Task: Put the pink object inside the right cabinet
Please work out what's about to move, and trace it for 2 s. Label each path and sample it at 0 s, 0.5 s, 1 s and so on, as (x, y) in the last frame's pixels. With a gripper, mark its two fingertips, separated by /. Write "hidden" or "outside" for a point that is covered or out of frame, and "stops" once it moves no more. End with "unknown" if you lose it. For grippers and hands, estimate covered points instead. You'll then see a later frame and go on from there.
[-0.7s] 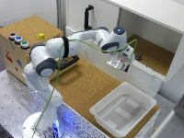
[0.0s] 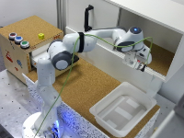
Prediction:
gripper: (140, 62)/(136, 61) (146, 64)/(142, 62) (151, 62)/(147, 61) (152, 61)/(148, 59) (153, 59)/(144, 55)

